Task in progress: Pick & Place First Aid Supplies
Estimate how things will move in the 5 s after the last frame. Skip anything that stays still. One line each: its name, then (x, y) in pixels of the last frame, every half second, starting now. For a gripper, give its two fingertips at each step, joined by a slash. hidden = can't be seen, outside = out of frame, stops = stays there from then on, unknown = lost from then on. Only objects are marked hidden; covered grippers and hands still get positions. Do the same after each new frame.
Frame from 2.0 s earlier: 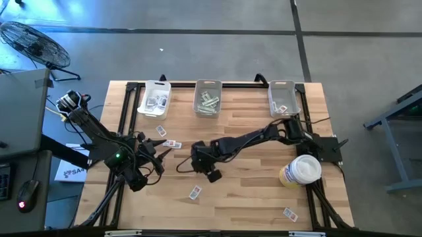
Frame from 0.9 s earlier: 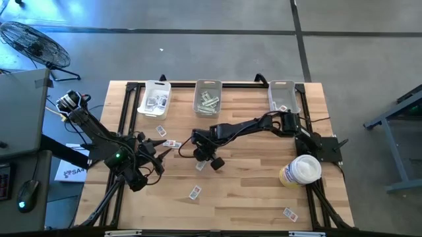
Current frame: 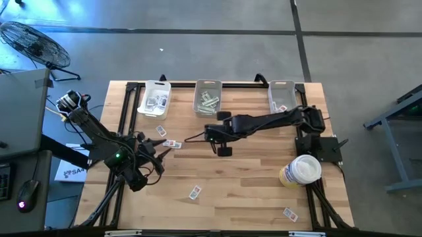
robot's left gripper: (166, 140)/(171, 148) (166, 135)/(171, 142) (166, 118)/(173, 123) (171, 106)/(178, 111) (179, 109)/(185, 114) (182, 116)/(188, 121) (183, 118)/(189, 124) stops
robot's right gripper: (218, 135)/(218, 135) (222, 132)/(222, 132) (225, 129)/(225, 129) (251, 105)/(251, 105) (282, 101)/(282, 101) (283, 105)/(283, 105) (281, 106)/(286, 103) (248, 131)/(253, 129) (236, 172)/(238, 170) (250, 207)/(251, 206) (280, 210)/(280, 210)

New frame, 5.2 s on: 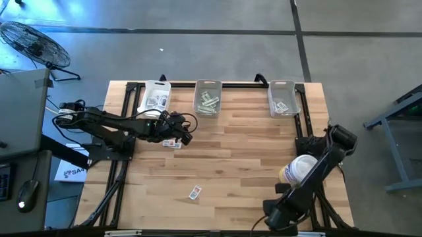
robot's right gripper: (284, 213)/(284, 213) (288, 215)/(288, 215) (284, 211)/(284, 211) (264, 199)/(264, 199) (250, 181)/(250, 181) (240, 159)/(240, 159) (241, 157)/(241, 157) (250, 168)/(251, 165) (254, 161)/(257, 158) (247, 163)/(250, 162) (247, 162)/(249, 161)

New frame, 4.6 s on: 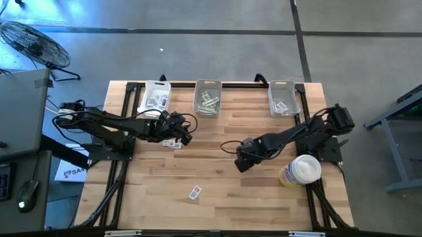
robot's right gripper: (247, 163)/(250, 162) (247, 163)/(249, 161) (248, 165)/(250, 164) (250, 165)/(250, 165) (263, 144)/(263, 144) (278, 114)/(278, 114) (281, 103)/(281, 103) (284, 105)/(286, 104) (267, 100)/(273, 98) (216, 145)/(219, 140) (199, 189)/(197, 183)

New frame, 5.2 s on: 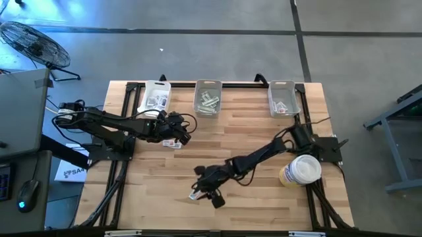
robot's right gripper: (197, 199)/(194, 193) (197, 202)/(194, 197) (200, 189)/(199, 185) (228, 170)/(227, 167) (236, 159)/(237, 156) (238, 162)/(241, 160) (237, 162)/(239, 160) (233, 163)/(235, 161) stops

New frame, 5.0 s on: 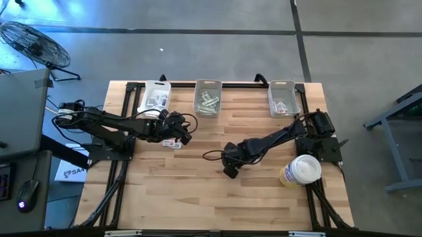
small white first aid packet: hidden hidden hidden (276, 99) (279, 97) (282, 96) (282, 98) (280, 99) (280, 102) (283, 106) hidden
robot's right gripper: (233, 161)/(233, 160) (239, 151)/(239, 151) (264, 116)/(264, 116) (281, 96)/(281, 96) (288, 92)/(288, 92) (290, 92)/(290, 92) (287, 94)/(287, 94) (285, 96)/(285, 96) (281, 99)/(281, 99) (285, 102)/(288, 101) (275, 99)/(279, 96)

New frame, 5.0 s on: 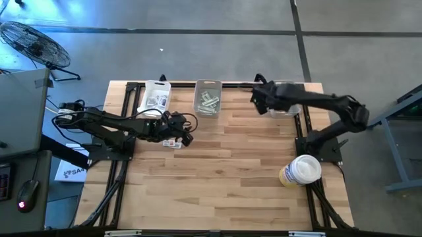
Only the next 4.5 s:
small white first aid packet: (175, 145) (175, 145) hidden hidden (190, 148) (192, 149) (203, 151) stops
robot's left gripper: (186, 121)/(192, 126) (176, 129)/(182, 134) (175, 139)/(180, 145) (180, 142)/(185, 147) (189, 142)/(193, 148) (177, 141)/(182, 147) (195, 145)/(199, 151) (198, 144)/(202, 151) (199, 144)/(203, 151) (202, 140)/(206, 148)
robot's right gripper: (275, 99)/(279, 96) (233, 125)/(235, 120) (225, 144)/(227, 139) (224, 144)/(226, 139) (224, 144)/(225, 139) (224, 144)/(225, 139) (219, 151)/(220, 146) (211, 159)/(210, 155) (213, 158)/(212, 153) (215, 157)/(214, 153)

